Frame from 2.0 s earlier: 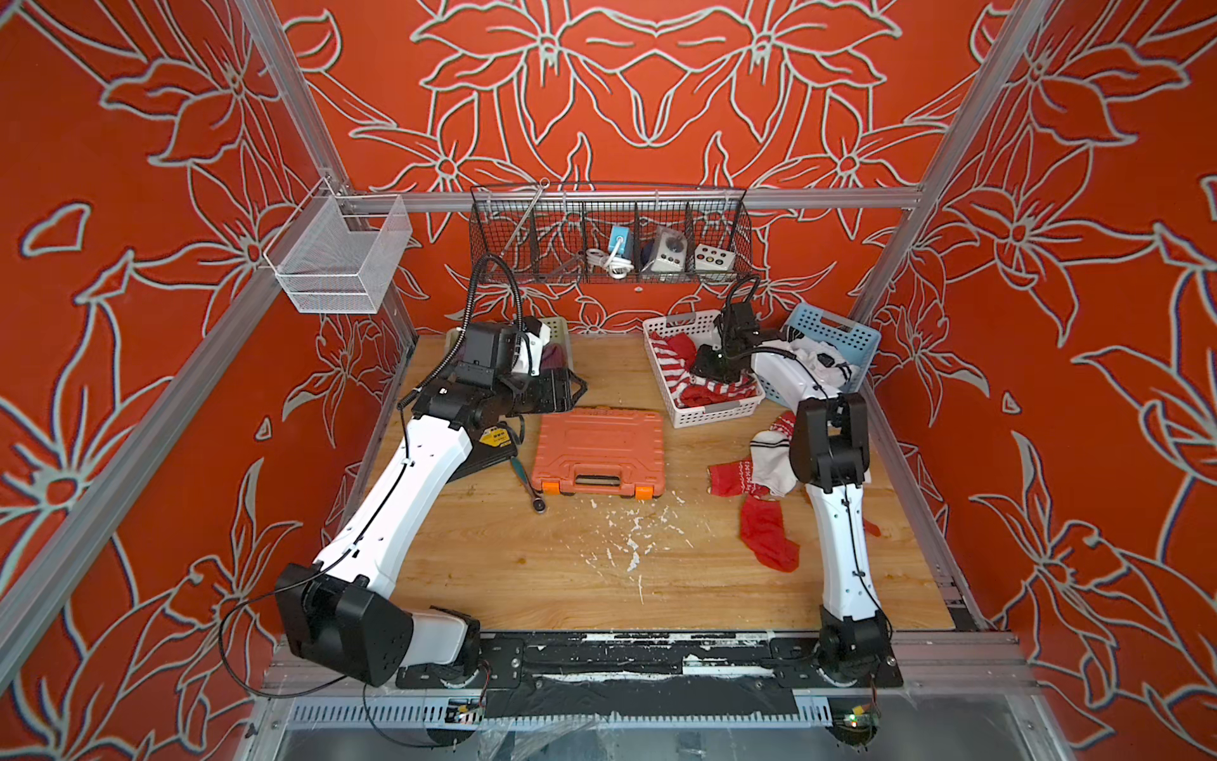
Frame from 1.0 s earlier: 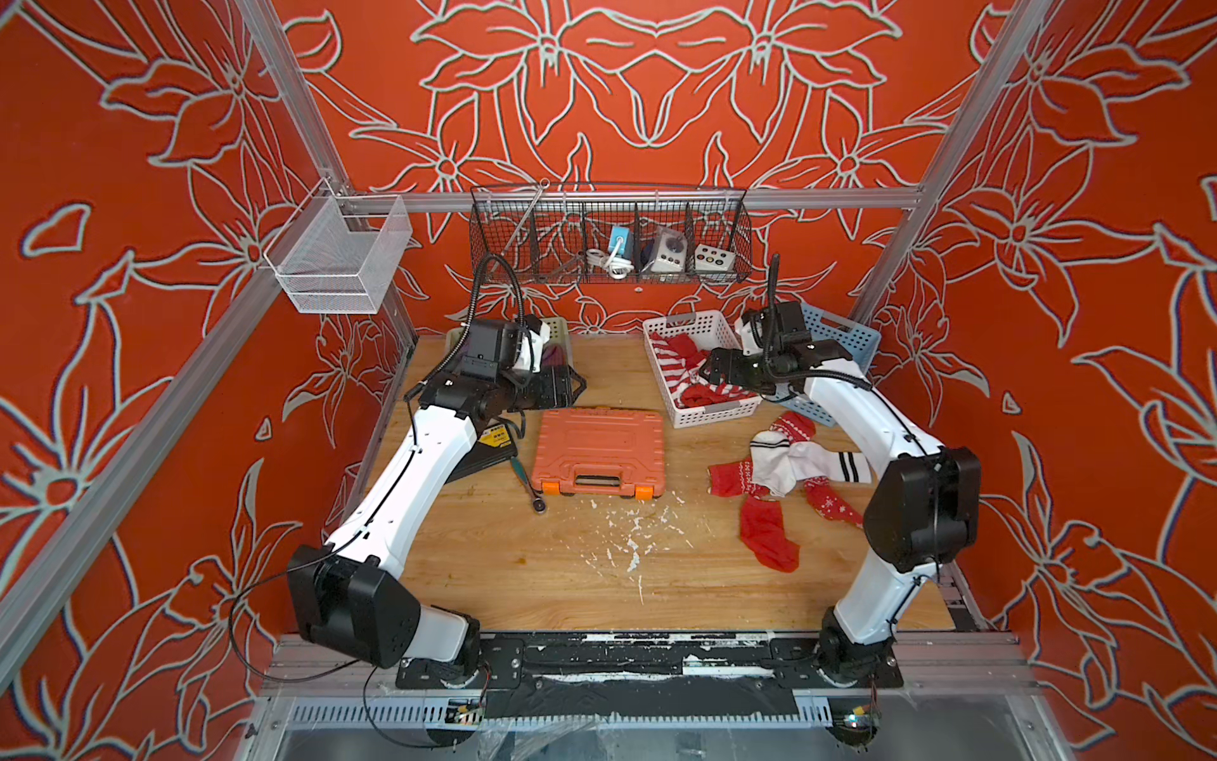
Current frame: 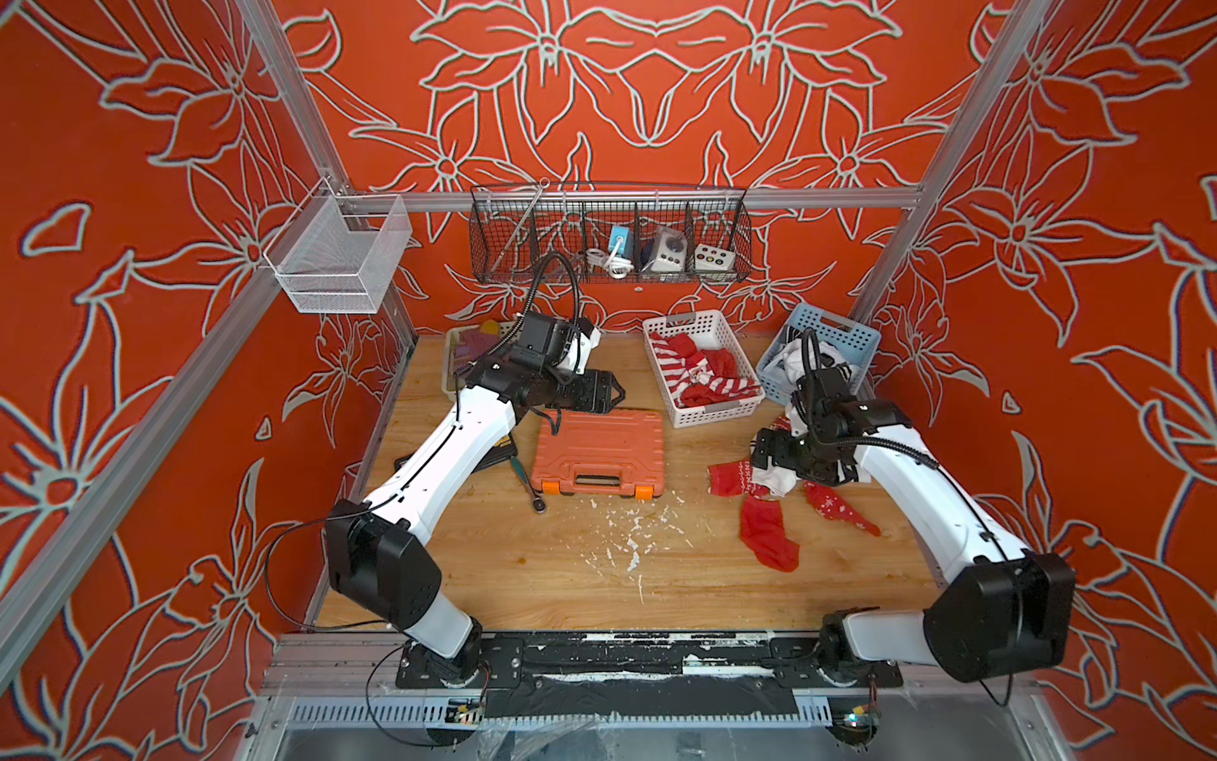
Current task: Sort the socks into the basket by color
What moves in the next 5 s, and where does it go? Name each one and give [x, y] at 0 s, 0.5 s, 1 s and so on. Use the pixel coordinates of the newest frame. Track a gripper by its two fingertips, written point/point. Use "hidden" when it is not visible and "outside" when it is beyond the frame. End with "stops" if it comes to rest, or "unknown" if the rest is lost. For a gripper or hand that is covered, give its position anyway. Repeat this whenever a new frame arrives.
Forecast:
white sock with black stripes: [772, 462] [772, 462] [772, 462] [775, 452] [786, 420] [809, 373] stops
left gripper: [624, 398]/[624, 388] [633, 407]/[634, 398] [643, 417]/[644, 407] [650, 422]/[652, 412] [652, 420]/[654, 411] [654, 420]/[656, 413] [663, 430]/[667, 422] [694, 447]/[698, 438] [721, 481]/[728, 472] [730, 489]/[741, 478] [732, 493]/[740, 486]
right gripper: [753, 449]/[759, 468] [760, 453]/[765, 467] [766, 458]/[772, 467] [772, 445]/[778, 450] [780, 402]/[786, 408] [804, 349]/[809, 355] [801, 352]/[808, 366] [793, 348]/[799, 365] [755, 400]/[763, 417] [774, 420]/[780, 439] [776, 426]/[784, 445]

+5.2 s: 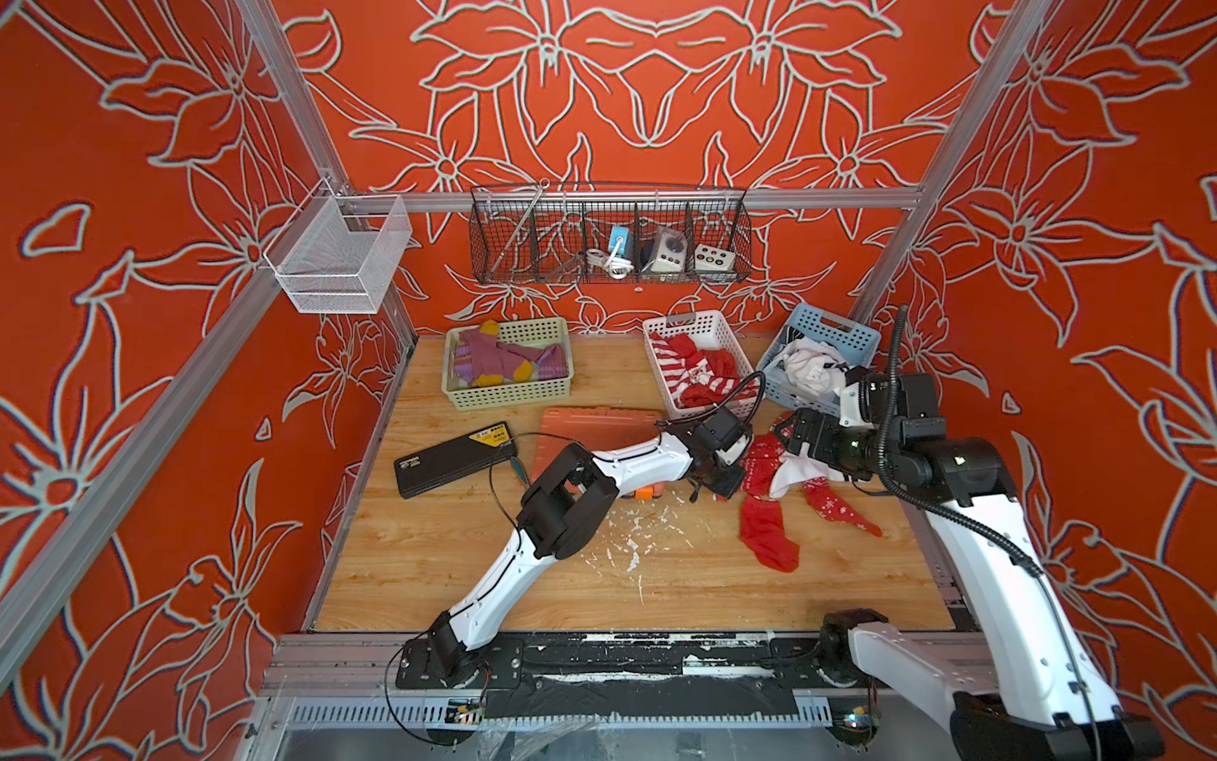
white sock with black stripes: [823, 464] [823, 464] [823, 464] [823, 464] [823, 464] [823, 464] [823, 464] [823, 464] [820, 466] [810, 438] [812, 401]
short red patterned sock: [742, 476] [742, 461] [724, 395] [705, 348] [703, 371] stops
left gripper: [732, 495]/[738, 489] [732, 475]/[738, 469] [717, 406]/[721, 400] [702, 355]/[704, 347] [695, 397]/[700, 388] [696, 397]/[704, 384] [685, 365]/[687, 354] [656, 367]/[658, 358] [631, 371]/[633, 361] [614, 362]/[614, 354] [610, 360]/[610, 352]
right gripper: [776, 426]/[784, 445] [776, 426]/[784, 445] [777, 424]/[784, 443] [778, 420]/[785, 439] [778, 422]/[785, 441] [776, 432]/[782, 451] [768, 441]/[774, 462] [763, 453]/[772, 472] [771, 460]/[777, 468] [792, 422]/[796, 429] [804, 376]/[809, 382]

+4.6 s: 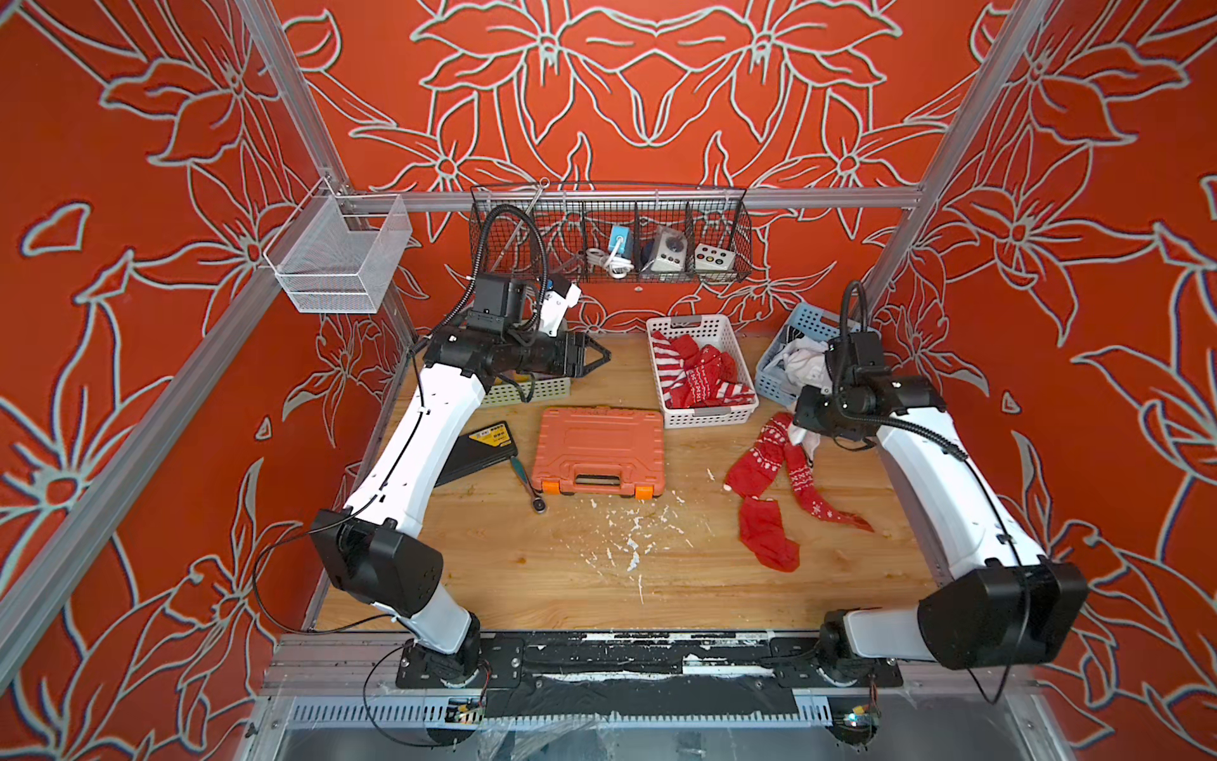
white sock with black stripes: [808, 432] [813, 393] [818, 354] [810, 361] stops
left gripper: [610, 360]/[610, 352] [610, 360]/[610, 352] [610, 360]/[610, 352] [607, 361]/[607, 354] [605, 357]/[605, 349] [605, 356]/[605, 349] [609, 358]/[609, 350] [620, 370]/[621, 362] [660, 401]/[663, 393] [669, 407]/[672, 400] [670, 407]/[674, 400]
right gripper: [797, 413]/[801, 420] [806, 366]/[811, 373] [816, 320]/[821, 325] [804, 356]/[810, 363] [806, 350]/[815, 364] [805, 352]/[815, 367] [807, 347]/[815, 362] [808, 350]/[816, 365] [799, 396]/[806, 413] [796, 412]/[803, 426] [796, 421]/[802, 431]

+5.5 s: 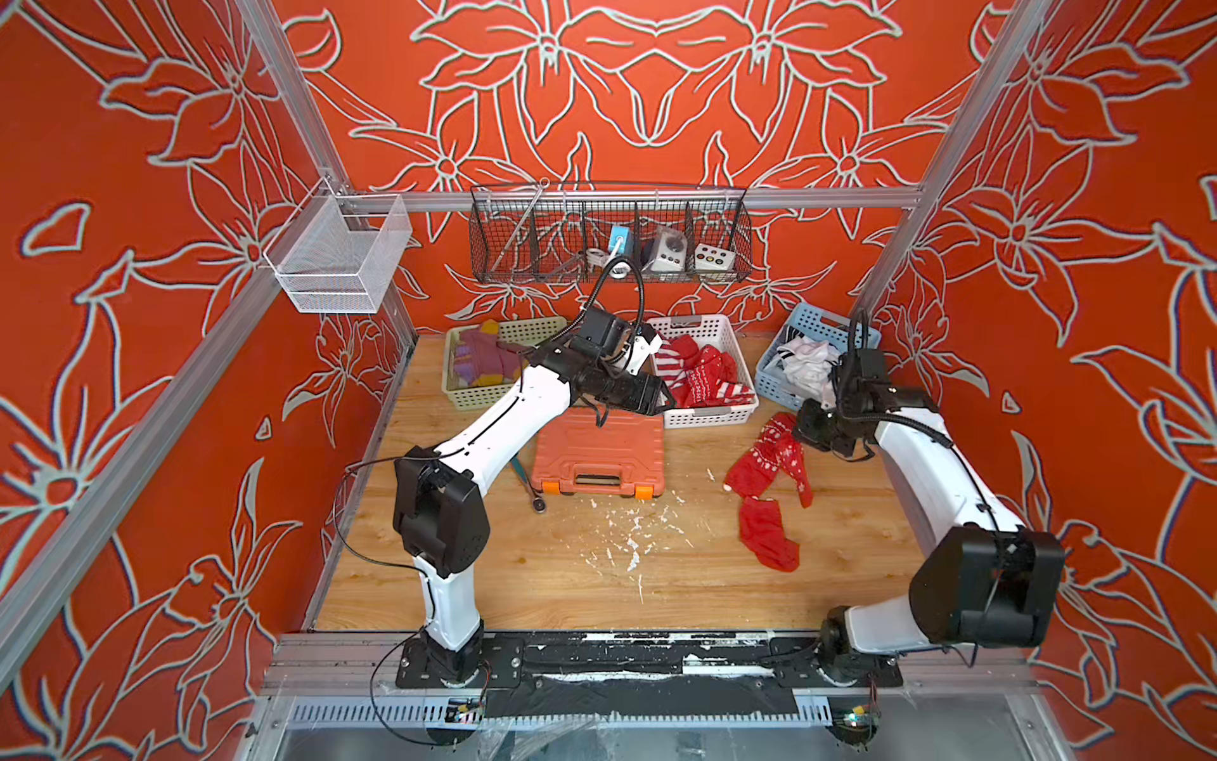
long red snowflake sock: [797, 459] [737, 372] [712, 326] [702, 339] [696, 354] stops
left gripper: [671, 407]/[675, 400] [658, 413]/[662, 405] [642, 415]/[645, 407] [637, 414]/[639, 406] [635, 414]/[637, 407] [634, 415]/[636, 407] [664, 433]/[667, 425] [715, 462]/[721, 453] [751, 526]/[763, 513] [772, 562]/[787, 547] [780, 556]/[788, 549]
right gripper: [795, 430]/[801, 436] [744, 344]/[748, 351] [720, 298]/[724, 306] [697, 311]/[702, 322] [681, 322]/[687, 336] [696, 320]/[700, 336] [729, 353]/[732, 372] [763, 401]/[769, 420] [790, 429]/[794, 450] [793, 438]/[799, 459] [793, 439]/[799, 460]

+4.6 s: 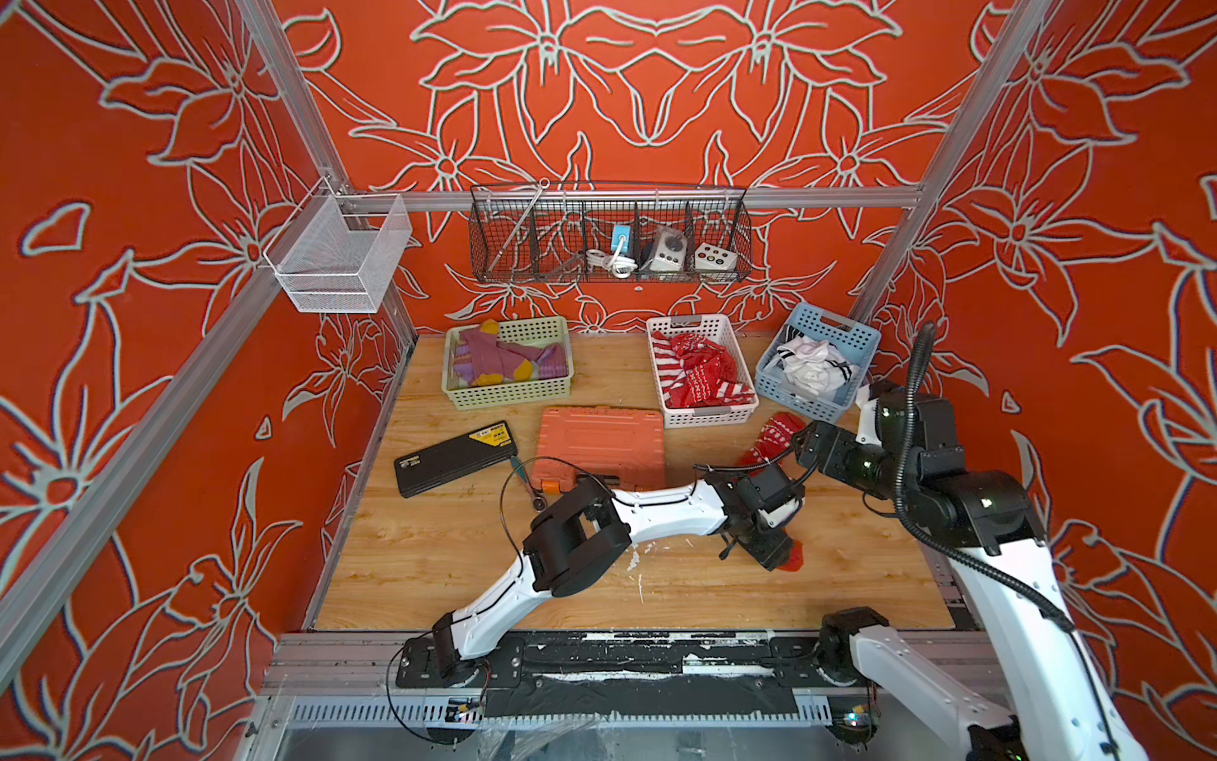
plain red sock: [772, 540] [785, 544] [770, 552] [745, 486] [719, 420] [694, 354] [694, 363] stops
left gripper: [776, 567]/[791, 552] [782, 554]/[787, 548] [763, 563]/[768, 557] [732, 497]/[737, 490] [702, 430]/[706, 423] [671, 363]/[675, 356] [679, 382]/[685, 372] [679, 379]/[683, 368] [674, 360]/[675, 350] [648, 361]/[648, 353] [616, 369]/[616, 361]
right gripper: [793, 439]/[799, 460] [793, 439]/[799, 460] [793, 436]/[799, 457] [789, 419]/[795, 439] [785, 403]/[791, 421] [782, 386]/[787, 403] [775, 389]/[780, 406] [764, 395]/[771, 413] [752, 404]/[759, 422] [751, 419]/[758, 434] [753, 435]/[760, 446]

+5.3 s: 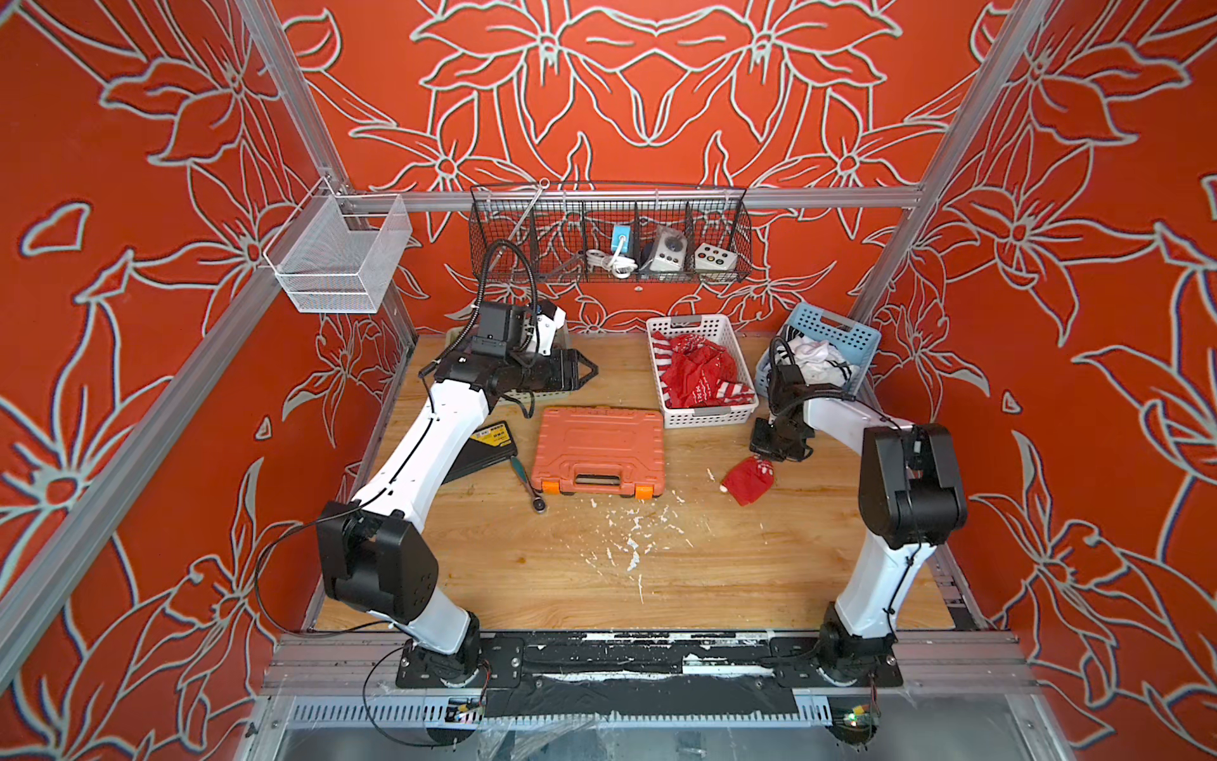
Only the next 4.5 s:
red sock with white patterned bands: [755, 468] [746, 403] [707, 353] [699, 371] stops
left gripper: [597, 373]/[597, 365] [592, 373]/[592, 365] [587, 374]/[587, 366] [584, 377]/[584, 367] [586, 377]/[586, 369] [586, 377]/[586, 369] [569, 395]/[569, 379] [551, 421]/[550, 399] [542, 436]/[541, 413] [532, 448]/[529, 425]
right gripper: [755, 445]/[761, 453] [752, 378]/[756, 386] [715, 331]/[719, 339] [704, 360]/[710, 369] [699, 353]/[706, 367] [699, 327]/[705, 344] [729, 355]/[731, 373] [750, 400]/[752, 420] [768, 423]/[768, 445] [791, 433]/[787, 454]

